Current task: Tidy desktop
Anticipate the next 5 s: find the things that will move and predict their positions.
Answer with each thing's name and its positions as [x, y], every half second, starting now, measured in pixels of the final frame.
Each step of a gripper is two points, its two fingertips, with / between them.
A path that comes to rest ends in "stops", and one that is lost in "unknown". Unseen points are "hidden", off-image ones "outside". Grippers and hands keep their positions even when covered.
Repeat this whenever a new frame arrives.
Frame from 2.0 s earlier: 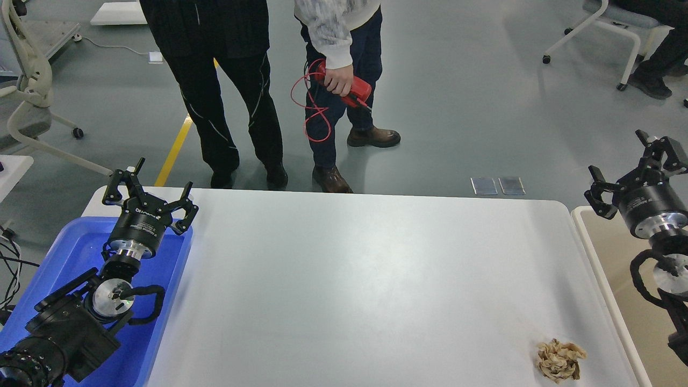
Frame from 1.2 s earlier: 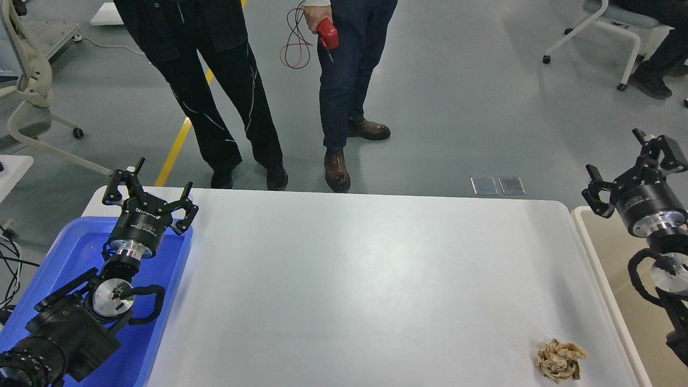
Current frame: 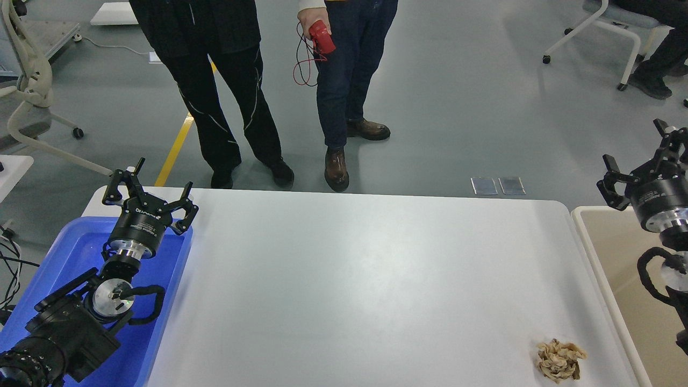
robot's right gripper: [670, 121]/[619, 152] [656, 123]/[611, 156] [606, 110]/[583, 149] [536, 152]/[561, 170] [540, 274]/[572, 256] [560, 338]/[585, 310] [543, 352]/[566, 324] [533, 357]/[557, 330] [532, 362]/[557, 336] [537, 360]/[559, 339] [545, 352]/[545, 352]

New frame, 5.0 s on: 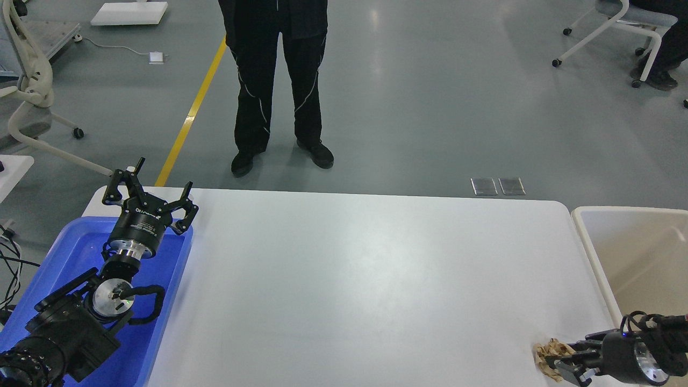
crumpled brown paper ball: [557, 360] [550, 323] [541, 200] [587, 74] hidden hidden hidden hidden hidden hidden hidden
robot's right gripper: [545, 352]/[545, 352] [541, 305]/[541, 305] [538, 175]/[538, 175] [604, 50]/[604, 50] outside outside outside outside outside [681, 150]/[674, 194] outside/[657, 70]

